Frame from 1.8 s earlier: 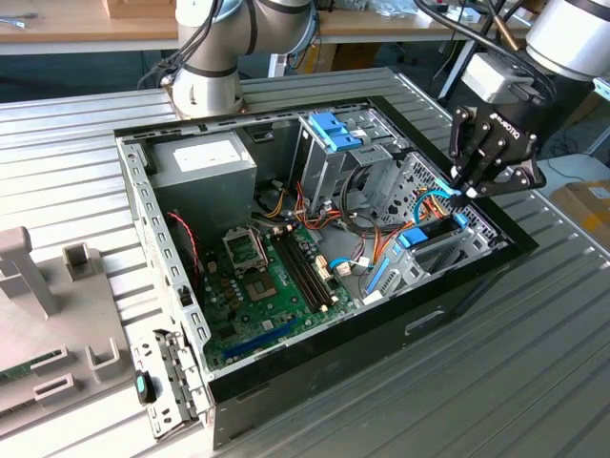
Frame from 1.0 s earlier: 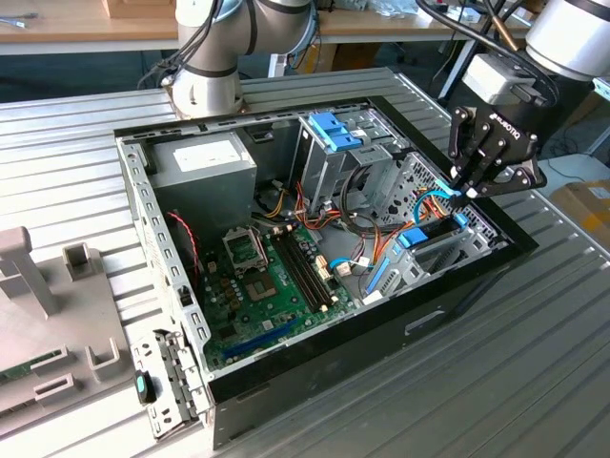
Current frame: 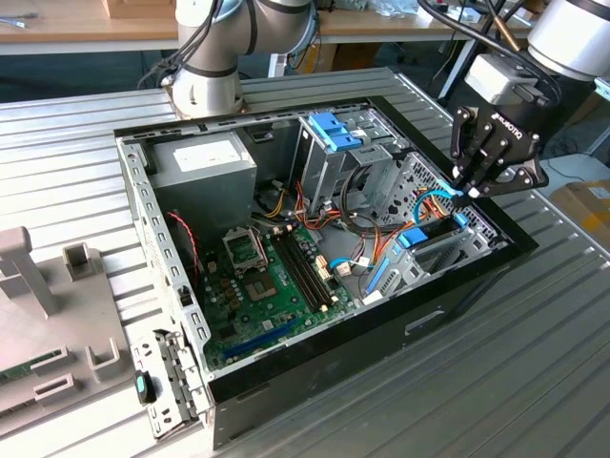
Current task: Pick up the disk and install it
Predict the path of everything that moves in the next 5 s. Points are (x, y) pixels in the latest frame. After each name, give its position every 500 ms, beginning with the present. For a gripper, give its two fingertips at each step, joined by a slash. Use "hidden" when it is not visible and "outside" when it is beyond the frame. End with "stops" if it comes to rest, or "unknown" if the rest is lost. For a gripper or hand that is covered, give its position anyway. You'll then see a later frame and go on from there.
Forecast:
gripper: (458, 195)/(464, 203) (468, 193)/(475, 200) (476, 190)/(483, 197) (478, 189)/(485, 196) (472, 191)/(478, 199) (473, 190)/(480, 198) (475, 194)/(481, 202) stops

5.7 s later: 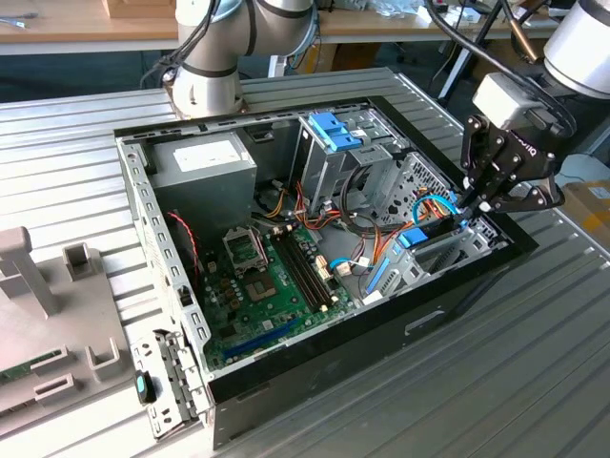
blue SATA cable: (437, 204) (436, 204) (435, 204) (434, 204) (434, 204) (433, 204) (431, 203) (428, 203) stops
gripper: (467, 206)/(474, 214) (466, 208)/(473, 216) (465, 206)/(475, 219) (460, 211)/(470, 225) (460, 211)/(470, 225) (464, 216)/(467, 220) (461, 215)/(464, 219) (456, 215)/(459, 219) (455, 215)/(458, 219) (455, 212)/(458, 216) (456, 209)/(459, 212)

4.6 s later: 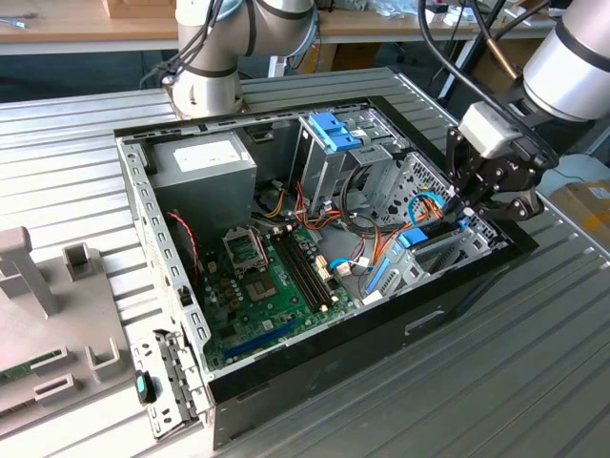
gripper: (455, 211)/(458, 214) (455, 209)/(459, 213) (453, 208)/(457, 212) (452, 209)/(455, 212) (456, 220)/(459, 224) (456, 221)/(459, 225) (450, 220)/(453, 223) (444, 215)/(447, 219) stops

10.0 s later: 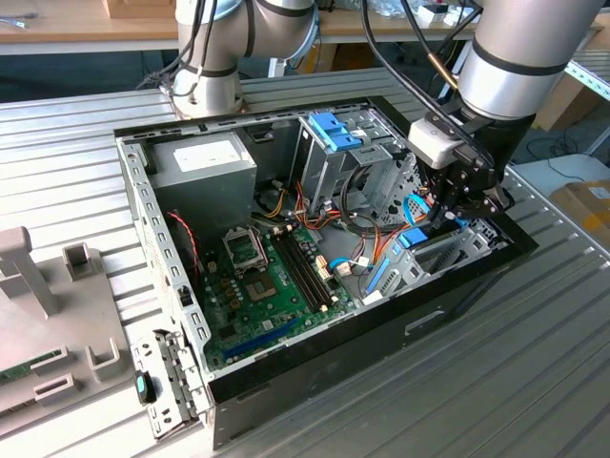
gripper: (439, 218)/(443, 221) (440, 217)/(443, 220) (440, 216)/(443, 220) (440, 216)/(443, 220) (440, 216)/(444, 220) (439, 218)/(443, 221) (439, 219)/(442, 222) (438, 220)/(442, 223) (438, 219)/(442, 223) (438, 216)/(445, 223) (446, 203)/(454, 211)

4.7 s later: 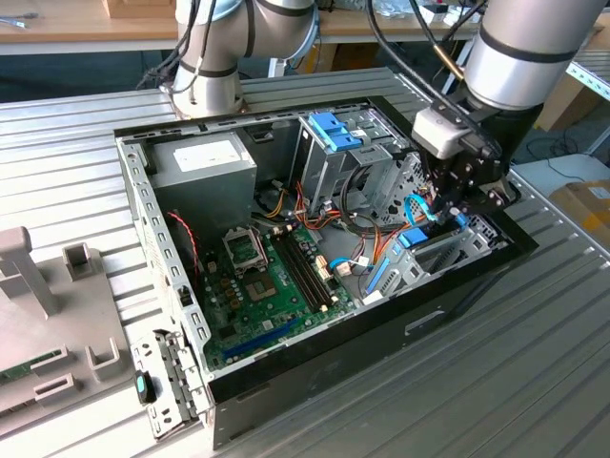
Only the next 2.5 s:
gripper: (441, 210)/(449, 217) (448, 201)/(456, 208) (449, 197)/(457, 205) (444, 199)/(452, 207) (432, 203)/(440, 211) (431, 204)/(439, 211)

